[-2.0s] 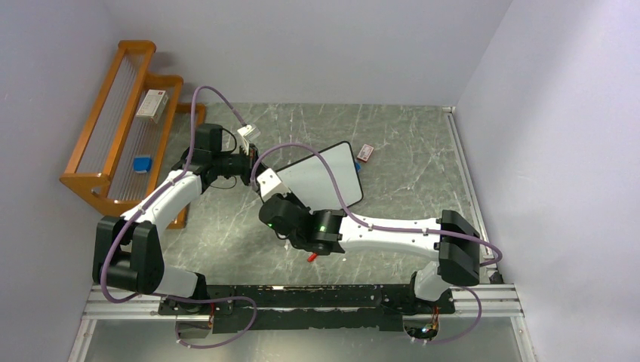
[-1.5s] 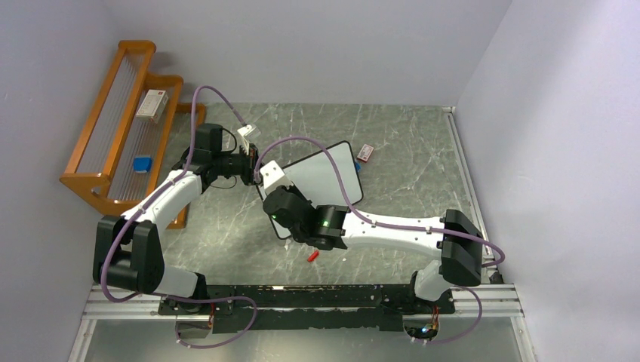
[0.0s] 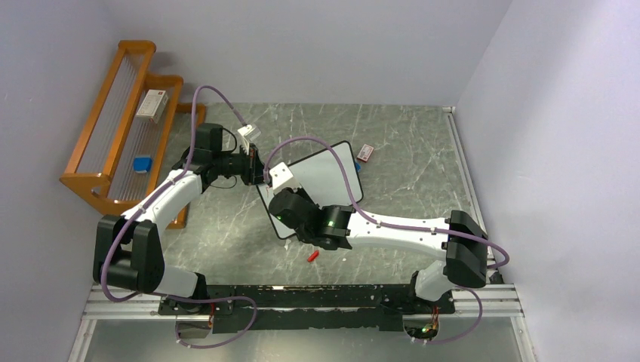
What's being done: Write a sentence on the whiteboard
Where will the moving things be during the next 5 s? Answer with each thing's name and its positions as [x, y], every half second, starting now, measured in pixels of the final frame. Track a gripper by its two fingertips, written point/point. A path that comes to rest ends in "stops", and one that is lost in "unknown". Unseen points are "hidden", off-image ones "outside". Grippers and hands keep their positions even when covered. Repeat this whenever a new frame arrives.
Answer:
red whiteboard marker: [280, 195] [284, 195] [287, 190] [287, 190] [287, 190] [287, 190] [287, 189] [287, 188] [287, 187] [291, 185] [293, 184]
robot's right gripper: [292, 197]/[295, 195] [295, 196]/[297, 195] [295, 191]/[297, 189] [293, 190]/[296, 189] [295, 193]/[297, 192] [297, 193]/[300, 192] [298, 190]/[300, 188] [296, 188]/[298, 186] [294, 188]/[296, 186] [300, 186]/[302, 185] [301, 185]/[303, 184]

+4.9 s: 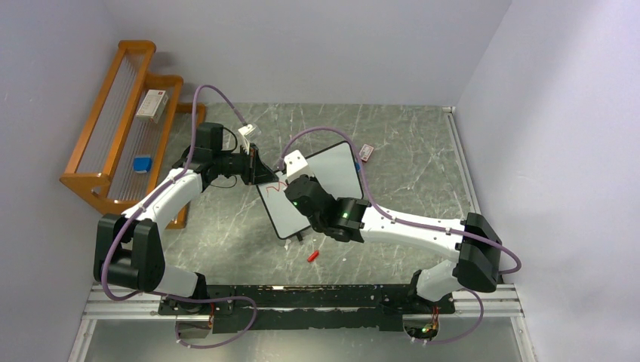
red whiteboard marker: [293, 184] [295, 186] [296, 187] [298, 182] [303, 179] [306, 178] stops
robot's right gripper: [301, 185]/[303, 184] [302, 187]/[304, 186] [306, 190]/[309, 188] [307, 184]/[310, 182] [308, 179]/[310, 178] stops

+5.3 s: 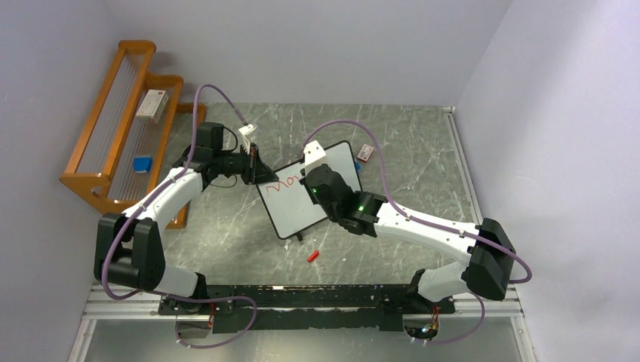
red whiteboard marker: [309, 175] [308, 176] [310, 178] [312, 179] [316, 177] [320, 173] [324, 170] [325, 171] stops
robot's right gripper: [311, 178]/[313, 177] [311, 182]/[313, 181] [314, 186]/[316, 185] [316, 185]/[318, 183] [324, 177]/[327, 176] [324, 175]/[326, 174] [324, 174]/[326, 173] [328, 181]/[330, 180] [328, 178]/[330, 177] [327, 173]/[329, 172] [331, 179]/[333, 178]

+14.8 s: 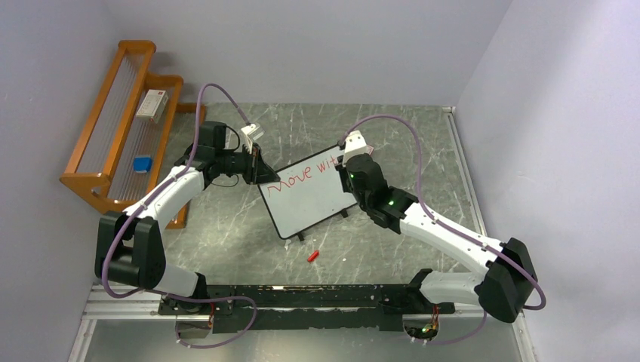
red whiteboard marker: [344, 164] [343, 158] [344, 159] [345, 163] [346, 166] [345, 164] [346, 162] [348, 164] [352, 166] [347, 172] [332, 187]
robot's right gripper: [344, 167]/[346, 166] [341, 158]/[343, 157] [342, 160]/[344, 159] [344, 169]/[346, 168] [345, 173]/[348, 172] [344, 169]/[346, 168] [345, 165]/[348, 164] [347, 169]/[350, 169] [349, 171]/[352, 170] [347, 170]/[349, 169] [328, 186]/[331, 185]

